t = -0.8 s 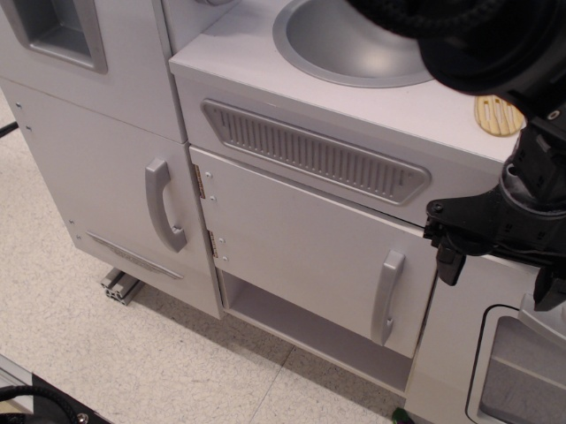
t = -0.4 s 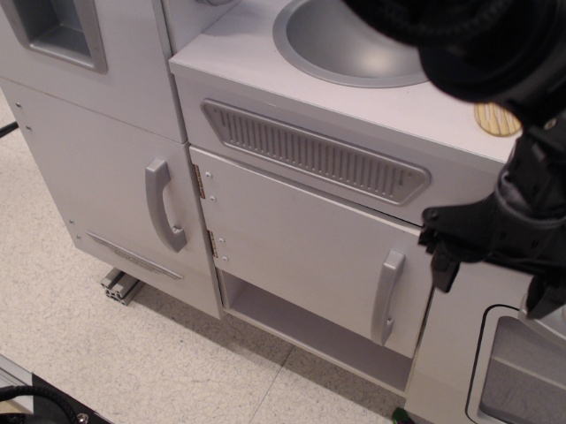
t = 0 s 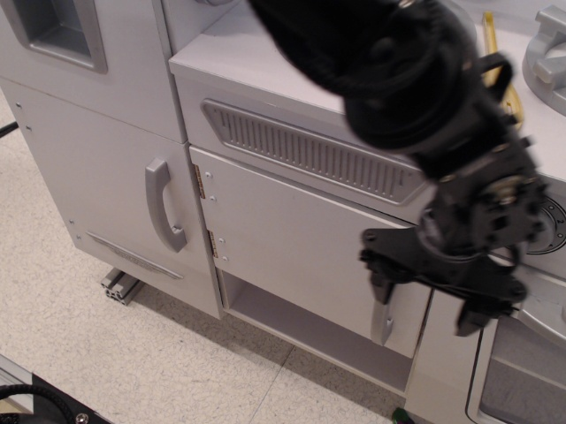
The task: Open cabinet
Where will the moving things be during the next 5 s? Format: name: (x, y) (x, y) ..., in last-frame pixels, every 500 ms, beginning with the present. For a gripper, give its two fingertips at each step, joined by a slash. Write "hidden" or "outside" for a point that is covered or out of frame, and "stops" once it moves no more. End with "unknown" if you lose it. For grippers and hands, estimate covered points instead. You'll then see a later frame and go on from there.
white cabinet door with gray handle: (313, 253) (313, 253) (313, 253) (313, 253) (312, 256) (303, 274) (301, 279) (301, 279) (301, 279) (296, 284) (264, 304)
black robot gripper: (382, 302)/(463, 335) (369, 295)/(444, 327) (356, 287)/(424, 319) (359, 289)/(404, 310) (364, 297)/(387, 308) (330, 328)/(352, 341) (306, 293)/(355, 321) (343, 243)/(414, 269) (367, 244)/(436, 273) (356, 265)/(419, 298) (303, 291)/(364, 323)

